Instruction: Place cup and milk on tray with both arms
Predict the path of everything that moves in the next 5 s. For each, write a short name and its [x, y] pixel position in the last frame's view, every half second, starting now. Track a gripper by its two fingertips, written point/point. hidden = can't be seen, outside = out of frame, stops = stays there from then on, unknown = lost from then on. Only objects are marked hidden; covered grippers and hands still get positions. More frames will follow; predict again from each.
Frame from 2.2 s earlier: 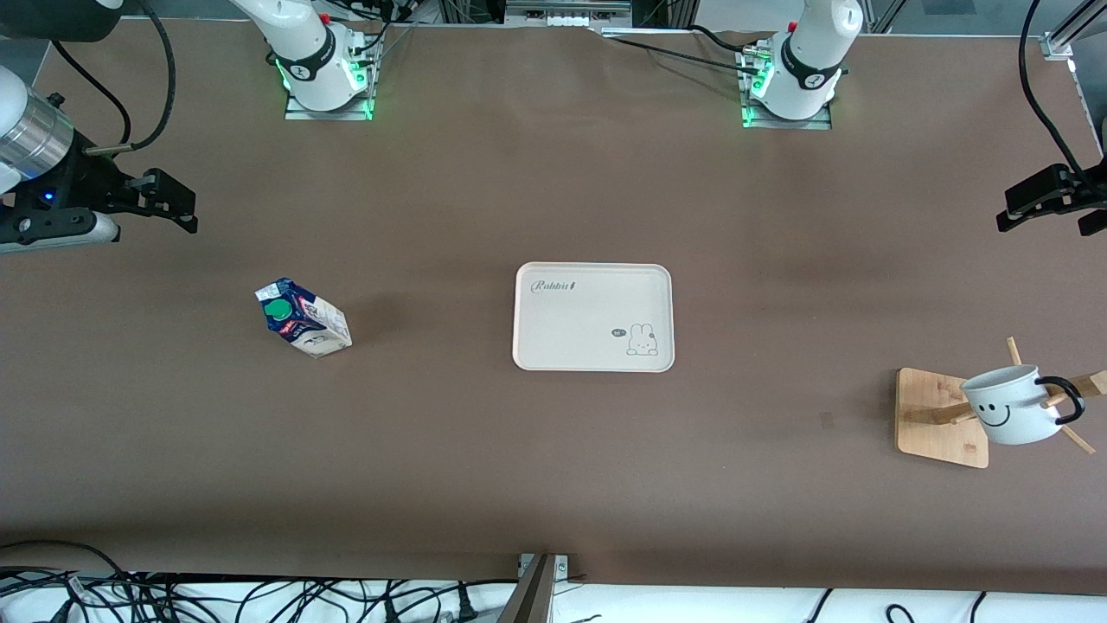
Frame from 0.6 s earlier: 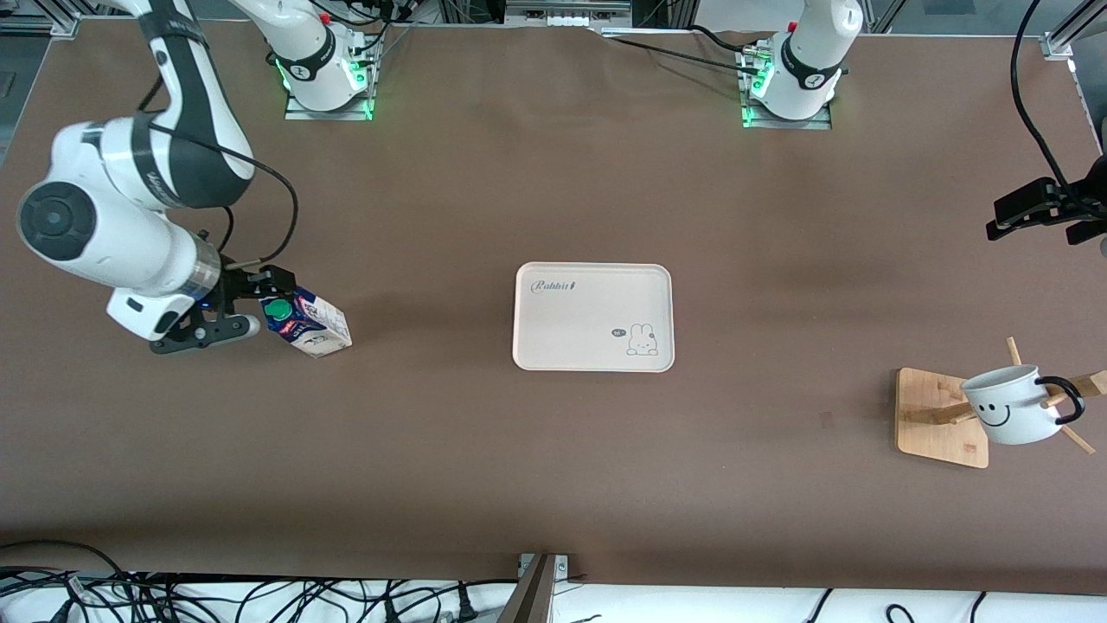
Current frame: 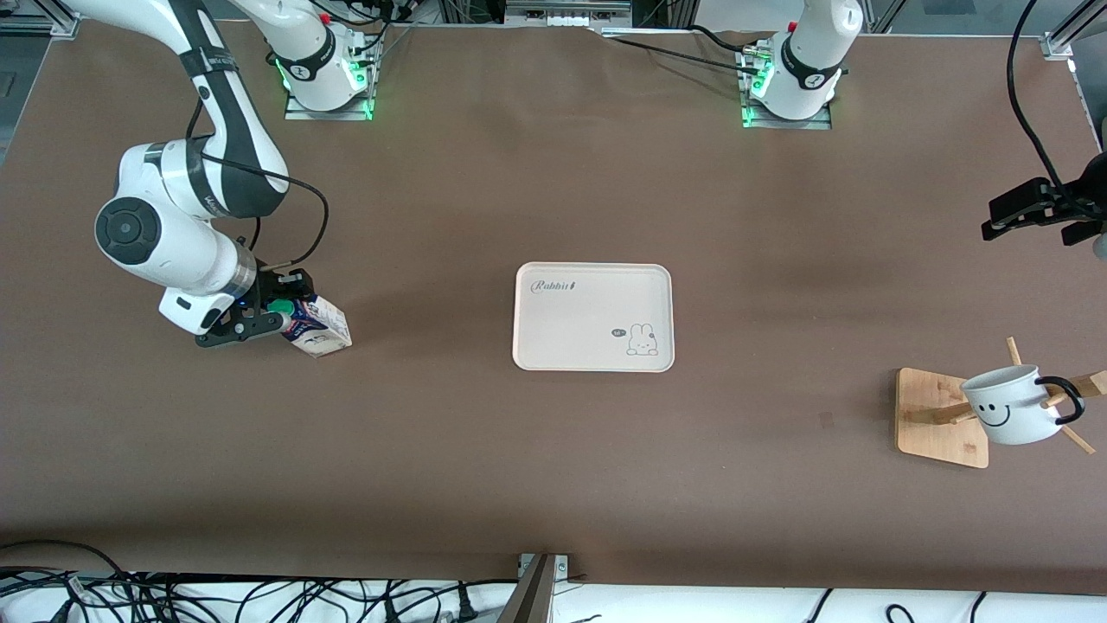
blue and white milk carton: [304, 318] [318, 317] [456, 298] [524, 293] [543, 294] stops
robot's left gripper: [985, 234]/[1059, 239] [984, 259]/[1058, 264] [981, 287]/[1052, 292] [960, 314]/[1023, 318] [944, 342]/[1004, 343] [923, 348]/[979, 345] [959, 346]/[1001, 335] [968, 347]/[995, 330] [948, 362]/[970, 342] [948, 372]/[970, 351] [953, 387]/[982, 368]
robot's right gripper: [269, 306]/[306, 297] [287, 303]/[306, 299] [437, 275]/[457, 273] [531, 277]/[550, 277] [521, 283]/[555, 284] [518, 280]/[571, 284] [370, 265]/[430, 272] [241, 236]/[304, 235] [166, 198]/[233, 194] [130, 200]/[199, 195] [124, 202]/[194, 196]

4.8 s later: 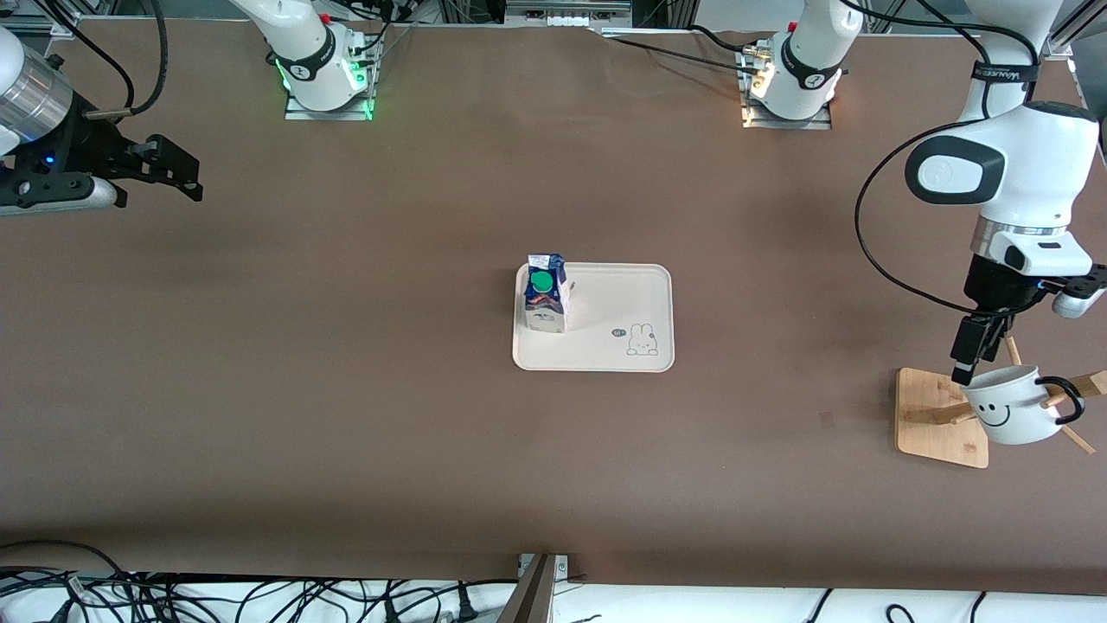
white smiley cup: [1017, 405] [1017, 405] [1017, 405] [1017, 405] [1029, 412] [1041, 419] [1051, 425] [1055, 427] [1053, 428] [1042, 431] [1025, 433]
robot's left gripper: [961, 383]/[983, 361] [948, 389]/[983, 372] [957, 401]/[993, 382] [975, 416]/[1012, 396] [980, 420]/[1021, 402] [989, 423]/[1019, 409] [1000, 422]/[1004, 420] [997, 421]/[1001, 419] [995, 421]/[998, 420] [988, 418]/[991, 417] [968, 418]/[971, 417]

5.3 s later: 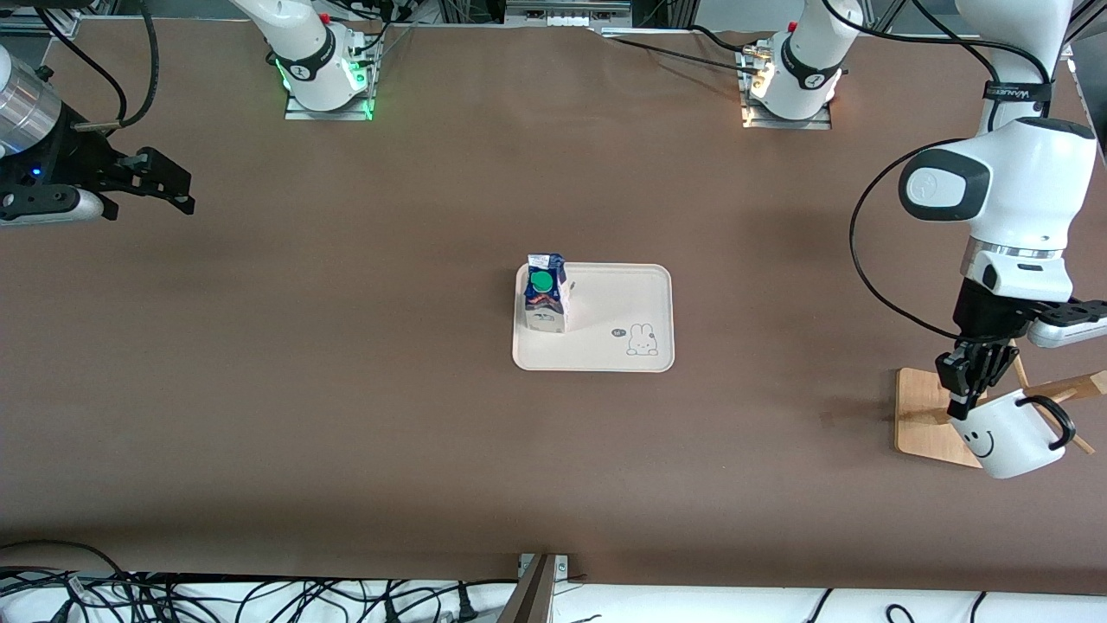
white smiley cup: [1012, 434] [953, 427] [869, 389] [803, 354] [779, 336] [768, 325] [725, 310] [700, 311] [675, 311] [659, 311] [650, 310]
robot's left gripper: [957, 417]/[960, 416] [903, 408]/[906, 407] [829, 368]/[831, 367] [804, 321]/[807, 321] [789, 307]/[792, 307] [772, 290]/[775, 291] [724, 274]/[728, 274] [667, 274]/[671, 274] [663, 283]/[666, 283] [654, 282]/[657, 282] [642, 282]/[645, 282]

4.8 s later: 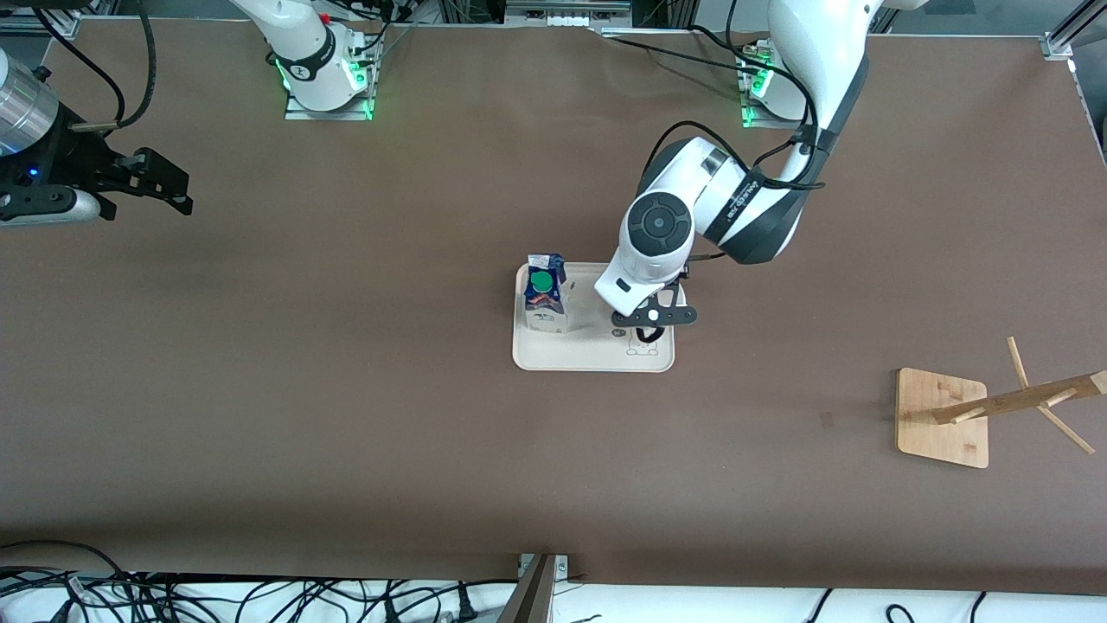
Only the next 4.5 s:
robot's left gripper: [643, 282]/[647, 281] [642, 283]/[646, 283] [637, 289]/[640, 288] [631, 292]/[634, 292] [628, 299]/[651, 298] [627, 308]/[679, 303] [752, 310]/[813, 302] [911, 263]/[982, 261] [911, 236]/[982, 243] [919, 244]/[984, 250]
robot's right gripper: [116, 214]/[186, 209] [116, 214]/[186, 209] [116, 214]/[186, 209] [116, 214]/[186, 209] [119, 216]/[189, 211] [121, 218]/[191, 213] [124, 218]/[193, 213] [122, 218]/[192, 213] [120, 222]/[190, 217] [141, 239]/[209, 231]

